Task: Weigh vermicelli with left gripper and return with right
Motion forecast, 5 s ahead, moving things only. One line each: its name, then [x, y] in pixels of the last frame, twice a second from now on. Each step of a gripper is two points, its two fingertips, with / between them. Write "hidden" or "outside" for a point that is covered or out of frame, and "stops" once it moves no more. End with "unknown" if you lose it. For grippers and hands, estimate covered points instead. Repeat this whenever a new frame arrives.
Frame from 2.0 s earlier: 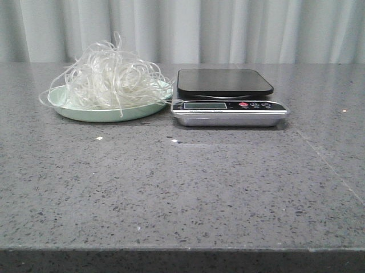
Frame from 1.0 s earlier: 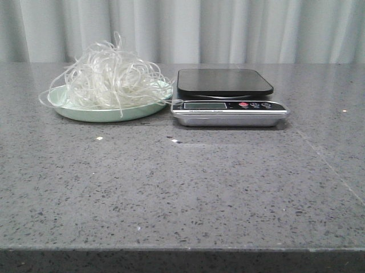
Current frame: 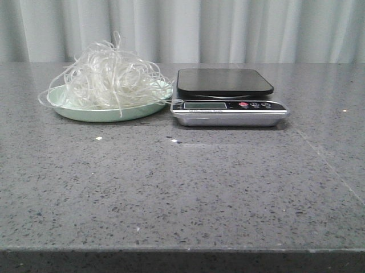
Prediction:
white vermicelli bundle: [111, 80] [111, 80] [111, 80] [148, 58] [193, 31] [228, 18] [224, 60] stops
left gripper: outside outside [60, 32]/[116, 30] outside outside outside [199, 35]/[244, 33] outside outside outside outside

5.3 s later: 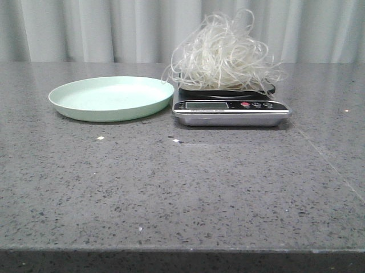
white vermicelli bundle: [224, 59] [224, 59] [224, 59] [224, 59] [224, 60] [224, 57] [191, 62] [135, 75] [112, 80] stops
right gripper: outside outside outside outside [188, 59]/[235, 46] [197, 48]/[226, 39] [168, 43]/[193, 39] [107, 46]/[148, 46] outside outside outside

